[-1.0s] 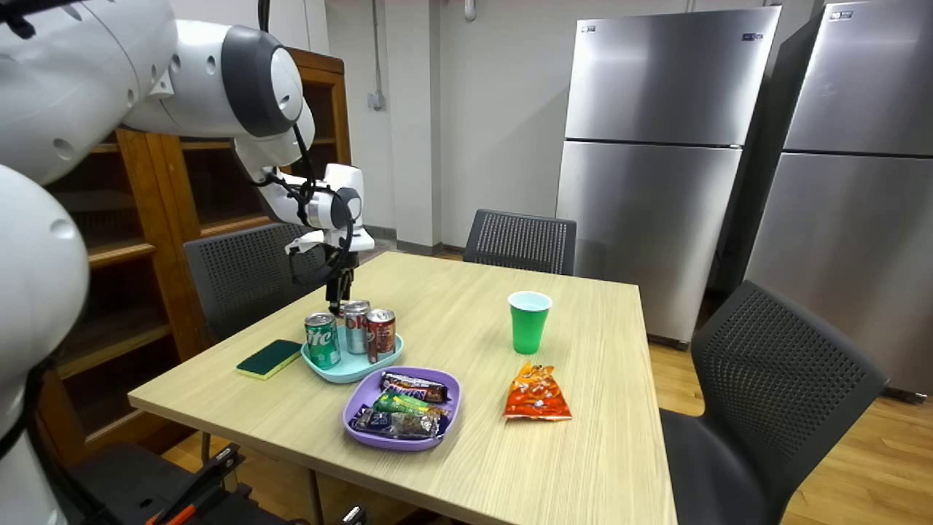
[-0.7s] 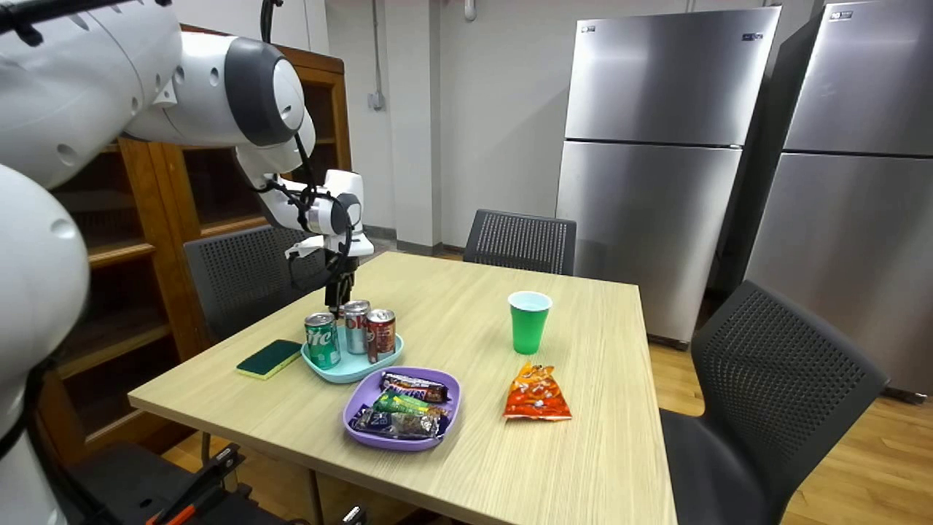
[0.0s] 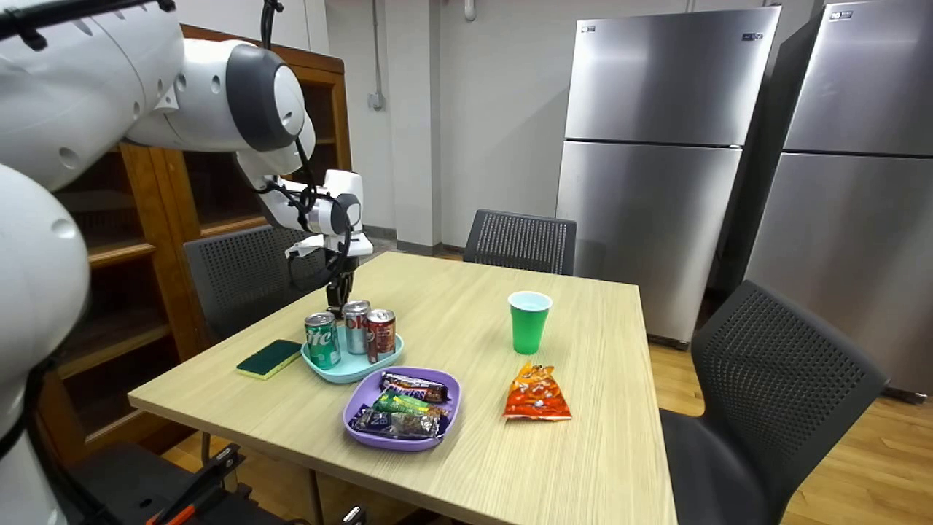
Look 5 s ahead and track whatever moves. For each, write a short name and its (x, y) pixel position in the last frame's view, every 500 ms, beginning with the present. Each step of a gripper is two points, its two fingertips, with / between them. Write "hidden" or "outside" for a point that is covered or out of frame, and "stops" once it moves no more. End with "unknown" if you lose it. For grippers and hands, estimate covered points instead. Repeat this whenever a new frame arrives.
dark-wrapped candy bar: (350, 311) (352, 309) (361, 288) (374, 272) (387, 266) (401, 277) (416, 298) (424, 317) (422, 338) (418, 360) (415, 379)
gripper: (339, 317)/(343, 310) (339, 315)/(342, 310) (349, 294)/(351, 290) (358, 268)/(360, 265) (371, 263)/(373, 259) (391, 280)/(395, 276) (402, 302)/(407, 297) (406, 321)/(411, 315) (407, 339)/(412, 333) (400, 363)/(406, 357) (395, 381)/(402, 375)

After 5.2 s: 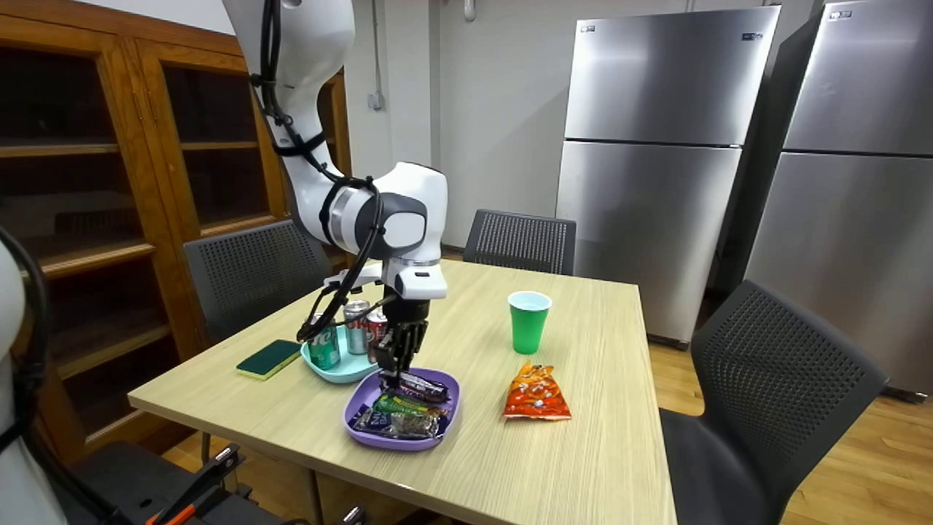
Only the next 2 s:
gripper: (394, 386)/(400, 379) (387, 386)/(406, 366) (381, 367)/(405, 342) (375, 350)/(393, 324) (369, 331)/(370, 306)

